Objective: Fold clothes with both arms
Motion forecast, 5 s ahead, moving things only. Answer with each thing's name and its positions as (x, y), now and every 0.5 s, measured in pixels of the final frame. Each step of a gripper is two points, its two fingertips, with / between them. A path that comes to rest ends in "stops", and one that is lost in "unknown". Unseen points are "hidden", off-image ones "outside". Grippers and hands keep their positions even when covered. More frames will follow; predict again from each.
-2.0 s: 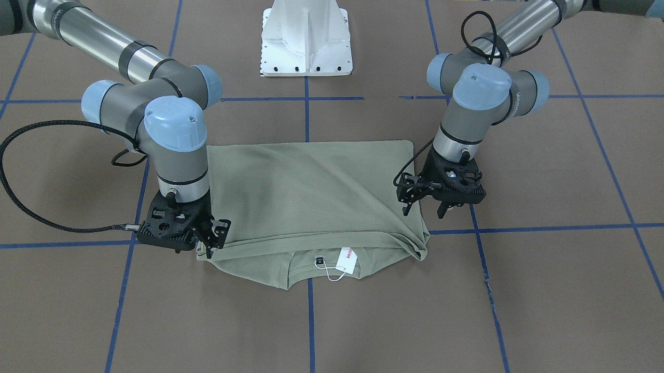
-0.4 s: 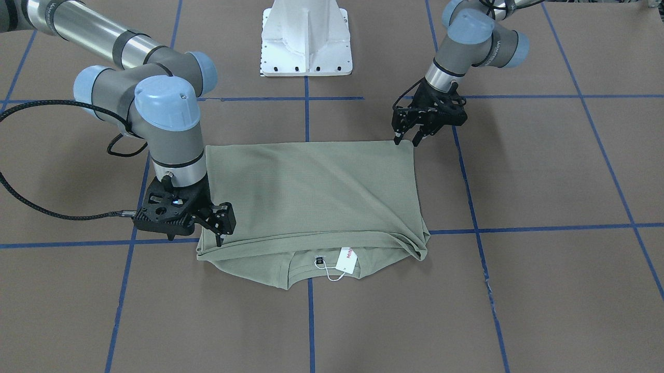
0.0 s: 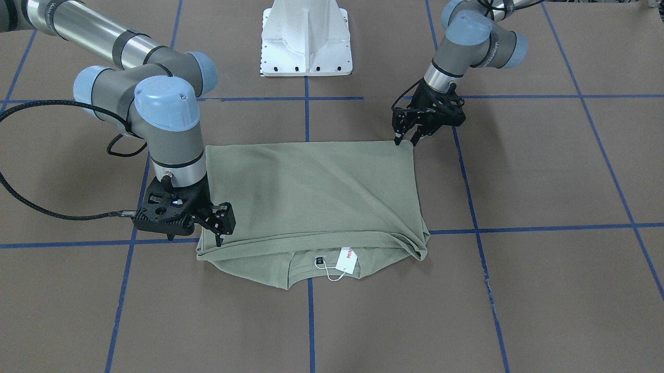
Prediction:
olive green t-shirt: (314, 205) (314, 205) (337, 211) (364, 228) (387, 252) (395, 257) (402, 261) (407, 264) stops
robot's left gripper: (411, 146)/(396, 144) (407, 146)/(405, 146) (436, 164)/(435, 163) (493, 234)/(492, 234) (519, 316)/(518, 316) (529, 329)/(519, 328) (527, 301)/(483, 292) stops
robot's right gripper: (218, 244)/(174, 238) (218, 244)/(174, 238) (218, 244)/(174, 238) (220, 243)/(176, 238) (225, 239)/(181, 234) (248, 231)/(207, 225) (310, 243)/(275, 235) (321, 235)/(295, 230) (321, 233)/(297, 229) (320, 231)/(303, 228) (313, 230)/(313, 230)

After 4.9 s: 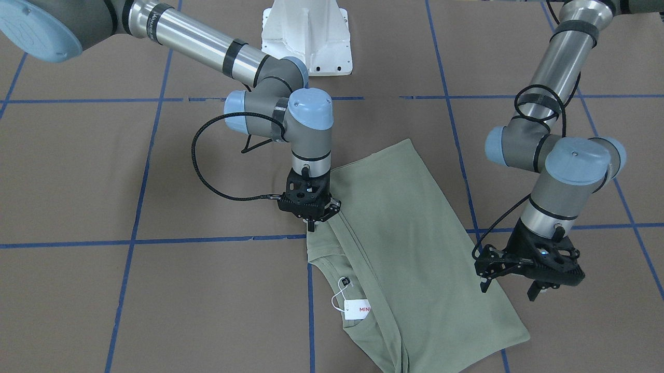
olive green t-shirt: (407, 264) (407, 264) (407, 264) (407, 264) (407, 264) (406, 264) (398, 259) (369, 242) (340, 226) (331, 221) (331, 221)
robot's right gripper: (312, 230)/(312, 230) (314, 230)/(314, 230) (319, 231)/(305, 229) (317, 232)/(304, 230) (310, 231)/(310, 231) (311, 230)/(311, 230) (294, 216)/(294, 216) (267, 163)/(267, 163) (261, 144)/(253, 143) (288, 131)/(256, 133) (304, 130)/(272, 134)

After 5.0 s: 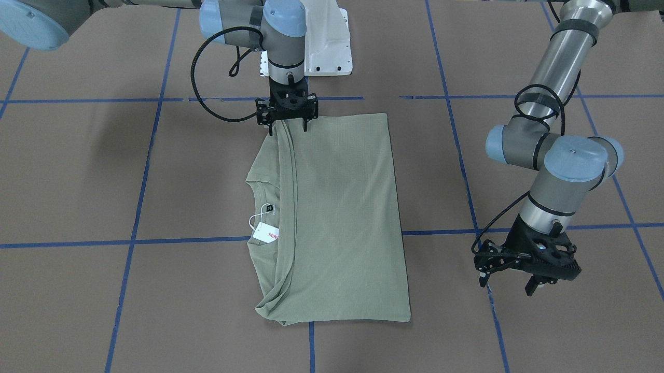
robot's left gripper: (525, 293)/(483, 284) (525, 292)/(482, 284) (525, 292)/(482, 284) (523, 292)/(481, 283) (519, 290)/(477, 281) (475, 238)/(440, 231) (416, 145)/(389, 138) (388, 116)/(366, 114) (373, 114)/(355, 114) (367, 116)/(352, 116) (359, 117)/(358, 117)
robot's right gripper: (304, 130)/(272, 134) (289, 136)/(280, 137) (279, 136)/(278, 136) (249, 132)/(249, 132) (259, 131)/(242, 132) (279, 127)/(245, 130) (273, 122)/(241, 123) (265, 124)/(235, 126) (266, 124)/(236, 126) (266, 124)/(236, 126) (264, 129)/(237, 129)

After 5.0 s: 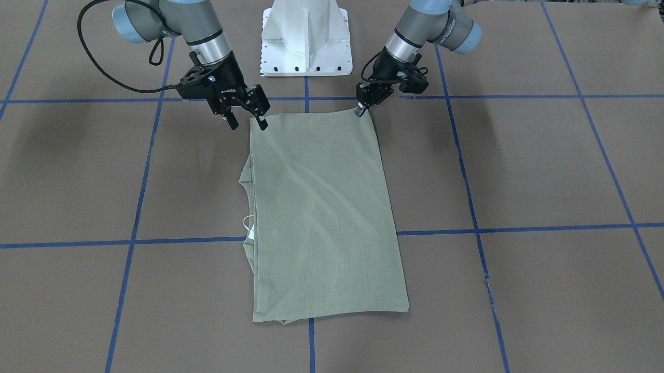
olive green t-shirt: (321, 218) (321, 218) (321, 218) (321, 218) (320, 211) (317, 187) (313, 162) (313, 170) (313, 179) (313, 188) (313, 189)
robot's left gripper: (359, 116)/(358, 117) (357, 115)/(357, 115) (357, 115)/(356, 115) (357, 115)/(357, 115) (358, 115)/(357, 115) (357, 112)/(356, 112) (357, 63)/(356, 63) (347, 55)/(346, 55) (351, 109)/(350, 109) (373, 168)/(372, 168) (374, 198)/(373, 198)
robot's right gripper: (265, 129)/(238, 129) (278, 126)/(254, 120) (282, 131)/(258, 124) (286, 134)/(264, 128) (284, 135)/(276, 132) (280, 128)/(278, 128) (276, 77)/(274, 77) (267, 75)/(265, 75) (272, 124)/(269, 124) (278, 167)/(276, 166) (280, 186)/(277, 185)

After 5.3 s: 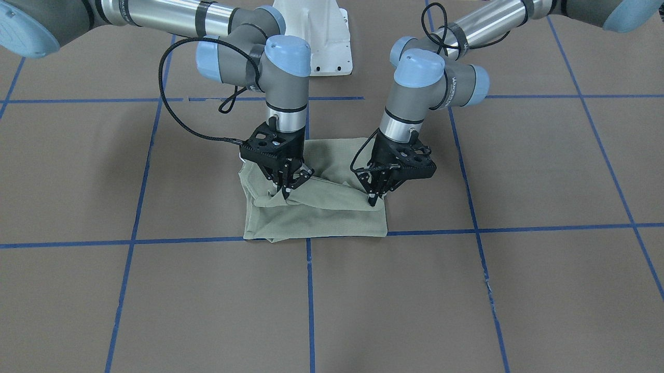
robot's left gripper: (374, 204)/(372, 204) (374, 206)/(373, 206) (391, 209)/(368, 208) (410, 210)/(373, 206) stops
robot's right gripper: (284, 198)/(281, 197) (281, 209)/(278, 208) (292, 211)/(268, 204) (315, 185)/(279, 179) (312, 184)/(277, 179) (276, 239)/(238, 230) (246, 278)/(205, 267) (283, 261)/(243, 254) (298, 243)/(268, 239) (300, 239)/(277, 236) (309, 240)/(285, 238)

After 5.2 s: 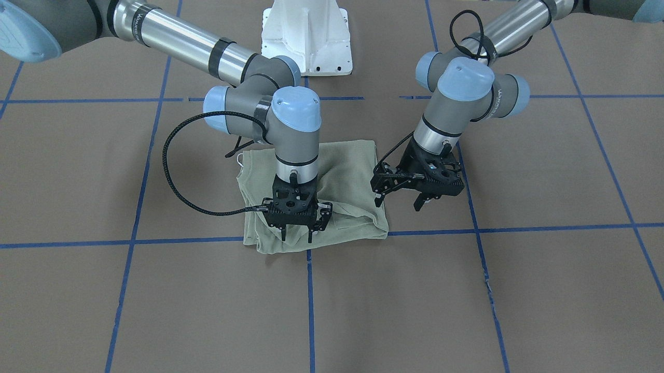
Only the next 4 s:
robot's left gripper: (414, 209)/(378, 205) (414, 209)/(378, 205) (414, 209)/(378, 205) (414, 209)/(378, 205) (414, 209)/(378, 205) (413, 209)/(378, 205) (401, 220)/(370, 221) (380, 236)/(363, 239) (376, 234)/(362, 237)
robot's right gripper: (309, 241)/(285, 239) (296, 246)/(273, 245) (294, 244)/(274, 243) (286, 244)/(286, 244) (259, 257)/(258, 257) (260, 259)/(249, 258) (270, 255)/(230, 255) (267, 253)/(223, 254) (264, 253)/(220, 254)

